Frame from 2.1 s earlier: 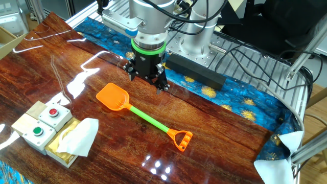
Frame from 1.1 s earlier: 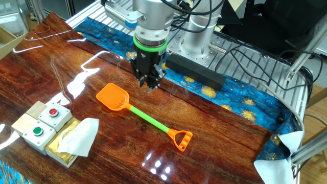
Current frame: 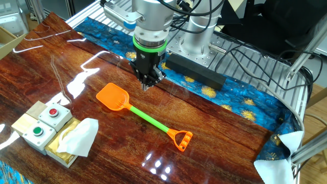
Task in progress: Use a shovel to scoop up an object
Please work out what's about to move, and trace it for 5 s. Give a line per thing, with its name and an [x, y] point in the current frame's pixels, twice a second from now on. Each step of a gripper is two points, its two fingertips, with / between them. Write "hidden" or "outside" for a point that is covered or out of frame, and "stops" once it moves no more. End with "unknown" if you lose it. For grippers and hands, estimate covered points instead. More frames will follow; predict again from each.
gripper: [146, 89]/[145, 89] [146, 89]/[145, 89] [146, 89]/[145, 89] [152, 91]/[152, 91] [157, 93]/[157, 93] [160, 95]/[160, 93] [163, 104]/[163, 95] [164, 109]/[166, 101] [163, 114]/[167, 106] [162, 118]/[167, 111] [161, 122]/[165, 114]

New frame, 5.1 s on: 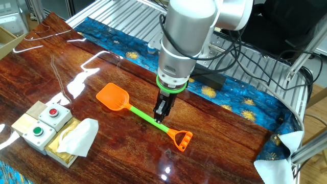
gripper: [160, 122]/[164, 115] [160, 121]/[165, 113] [160, 121]/[164, 113] [160, 122]/[164, 114] [160, 122]/[164, 114] [161, 120]/[163, 116] [161, 120]/[163, 116] [161, 120]/[163, 116] [161, 120]/[162, 119] [160, 125]/[162, 121] [159, 127]/[161, 123]

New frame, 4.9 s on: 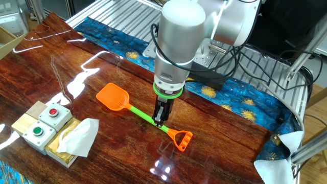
gripper: [160, 126]/[162, 122] [159, 128]/[160, 124] [158, 129]/[160, 125] [157, 129]/[159, 125] [157, 129]/[159, 126] [158, 128]/[160, 125] [158, 129]/[160, 126] [159, 129]/[160, 126] [161, 127]/[162, 124] [163, 124]/[164, 121] [167, 127]/[169, 124]

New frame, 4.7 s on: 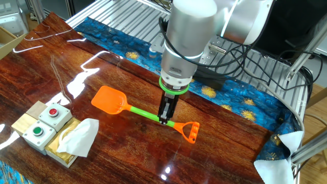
orange and green toy shovel: [144, 114] [149, 118] [152, 125] [149, 134] [149, 142] [144, 146] [143, 147] [142, 148] [142, 148] [142, 158] [141, 169]
gripper: [164, 124]/[165, 121] [168, 128]/[170, 125] [171, 137]/[172, 133] [167, 147]/[169, 143] [167, 155]/[169, 151] [163, 160]/[165, 155] [163, 160]/[165, 156] [163, 160]/[165, 156] [163, 159]/[165, 155] [162, 172]/[165, 167] outside/[161, 182]

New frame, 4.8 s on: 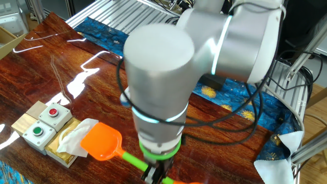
orange and green toy shovel: [142, 166] [139, 173] [137, 181] [136, 183] [137, 183] [137, 183] [137, 183] [136, 182] [134, 179] [131, 177] [128, 174]
gripper: [160, 180]/[163, 175] outside outside outside outside outside outside outside outside/[153, 182] outside/[150, 182] [144, 182]/[147, 178]

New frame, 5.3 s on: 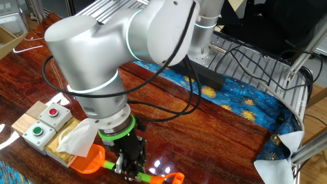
orange and green toy shovel: [124, 171] [113, 168] [108, 167] [110, 166] [112, 165] [118, 158] [125, 151] [131, 147] [131, 149] [133, 146] [131, 146]
gold tissue pack with white tissue: [68, 141] [66, 141] [66, 140] [68, 139] [70, 138] [77, 132] [85, 126] [92, 121] [93, 120] stops
gripper: [140, 179]/[143, 175] [132, 177]/[134, 173] [124, 175]/[126, 171] [123, 175]/[125, 170] [126, 177]/[128, 172] [138, 171]/[140, 167] [146, 161]/[148, 157] [151, 158]/[153, 154] [150, 161]/[152, 156] [151, 159]/[153, 154] [151, 156]/[153, 152]

